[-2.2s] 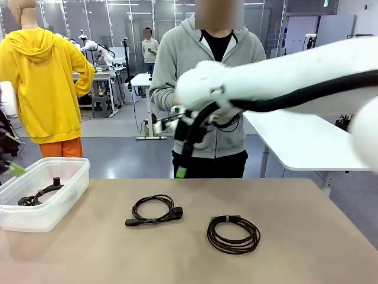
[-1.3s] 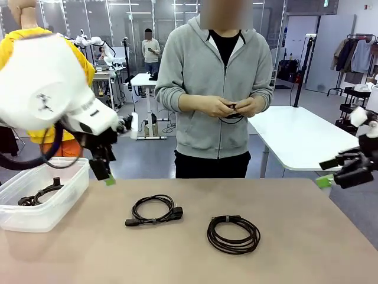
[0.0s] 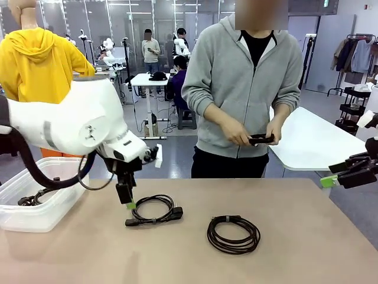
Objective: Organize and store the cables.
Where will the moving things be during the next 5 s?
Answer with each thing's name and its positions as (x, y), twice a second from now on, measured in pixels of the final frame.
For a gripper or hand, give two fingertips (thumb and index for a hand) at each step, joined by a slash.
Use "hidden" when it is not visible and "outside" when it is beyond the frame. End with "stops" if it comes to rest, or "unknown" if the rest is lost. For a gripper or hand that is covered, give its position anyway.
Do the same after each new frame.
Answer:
black power cord with plug: (154, 211) (154, 211) (154, 211) (154, 211) (154, 211) (154, 208) (149, 190) (146, 184) (120, 178) (78, 165) (42, 159)
small coiled black cable: (260, 140) (256, 147) (244, 151) (242, 159) (263, 179) (291, 209) stops
hand on the left: (250, 137)/(249, 144) (249, 143)/(246, 149) (233, 149)/(230, 156) (221, 156)/(219, 164) (189, 169)/(188, 175) (171, 161)/(169, 168) (175, 171)/(171, 177) (173, 176)/(170, 182) (177, 174)/(174, 181) (185, 171)/(182, 178) (186, 169)/(183, 176)
hand on the right: (268, 135)/(268, 143) (258, 144)/(260, 151) (255, 146)/(257, 154) (248, 156)/(255, 162) (272, 176)/(279, 181) (301, 203)/(315, 209) (267, 182)/(276, 188) (245, 164)/(247, 169) (248, 165)/(251, 170) (254, 171)/(258, 176) (256, 175)/(260, 179)
robot's left gripper: (132, 206)/(134, 186) (151, 221)/(151, 202) (155, 223)/(155, 205) (156, 227)/(155, 218) (155, 224)/(155, 222) (155, 222)/(155, 219) (147, 190)/(148, 187) (145, 190)/(146, 186) (138, 184)/(139, 180) (79, 167)/(82, 163) (29, 169)/(32, 165)

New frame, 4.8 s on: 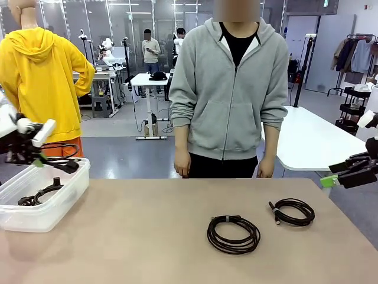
black power cord with plug: (53, 158) (27, 162) (31, 164) (39, 175) (43, 187) (41, 190) stops
hand on the left: (189, 169)/(186, 176) (181, 169)/(178, 176) (158, 173)/(154, 179) (132, 173)/(129, 179) (141, 173)/(138, 179) (147, 173)/(144, 179) stops
hand on the right: (258, 175)/(262, 179) (252, 175)/(256, 179) (224, 175)/(228, 179) (200, 175)/(203, 180) (206, 174)/(210, 179) (214, 174)/(217, 179) (213, 174)/(216, 179) stops
robot's left gripper: (46, 165)/(49, 161) (13, 171)/(16, 167) (16, 173)/(19, 169) (27, 183)/(30, 179) (28, 195)/(44, 176) (21, 191)/(38, 172) (20, 192)/(36, 172) (20, 192)/(36, 173) (20, 192)/(36, 173) (13, 180)/(31, 161) (6, 177)/(17, 158)

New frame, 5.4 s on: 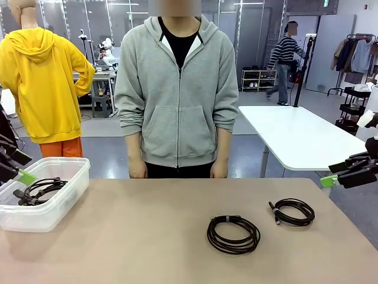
robot's right gripper: (330, 171)/(323, 183) (330, 171)/(323, 183) (330, 171)/(323, 183) (330, 171)/(323, 183) (330, 171)/(323, 183) (287, 166)/(291, 188) (239, 178)/(243, 198) (233, 197)/(236, 214) (230, 213)/(233, 229) (229, 225)/(230, 228) (228, 224)/(229, 225)

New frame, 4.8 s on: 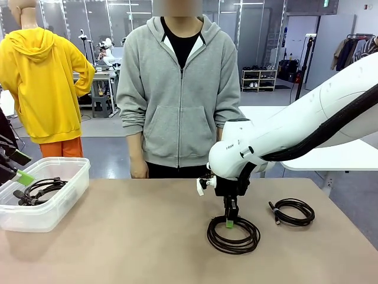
large coiled black cable: (233, 235) (233, 229) (233, 207) (233, 210) (223, 206) (197, 205) (172, 219) (152, 230) stops
robot's left gripper: (31, 181)/(29, 162) (31, 181)/(29, 162) (31, 181)/(29, 162) (31, 181)/(29, 163) (31, 181)/(29, 163) (31, 181)/(29, 162) (31, 181)/(29, 162) (31, 181)/(29, 162) (30, 181)/(29, 162) (52, 178)/(48, 158) (109, 174)/(101, 156)
robot's right gripper: (229, 224)/(229, 226) (228, 218)/(229, 220) (229, 191)/(229, 194) (229, 193)/(230, 195) (227, 191)/(227, 194) (177, 189)/(178, 191) (150, 205)/(150, 207) (152, 200)/(150, 212) (156, 187)/(153, 201) (186, 153)/(181, 167) (232, 156)/(225, 172)

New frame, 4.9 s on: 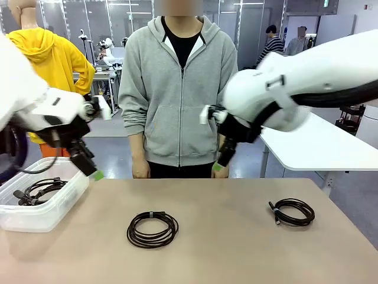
robot's left gripper: (100, 176)/(93, 157) (130, 175)/(122, 157) (131, 175)/(123, 157) (138, 182)/(131, 164) (150, 191)/(146, 174) (148, 193)/(148, 175) (149, 200)/(154, 183) (150, 213)/(152, 198) (153, 217)/(154, 203) (154, 217)/(154, 209) (154, 212)/(154, 210)
robot's right gripper: (222, 154)/(216, 169) (258, 169)/(250, 186) (254, 165)/(246, 183) (267, 166)/(259, 183) (308, 170)/(304, 186) stops

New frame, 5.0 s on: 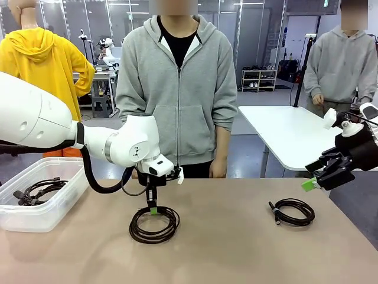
large coiled black cable: (154, 225) (153, 195) (152, 195) (140, 188) (80, 169) (29, 169) (31, 169) (32, 170) (41, 182) (42, 185) (43, 188)
robot's left gripper: (154, 212)/(154, 210) (154, 180)/(154, 177) (154, 176)/(154, 173) (146, 173)/(146, 171) (88, 154)/(91, 152) (41, 154)/(44, 151) (42, 155)/(45, 152) (42, 156)/(45, 153) (53, 171)/(55, 168) (51, 180)/(61, 172) (47, 179)/(61, 169)

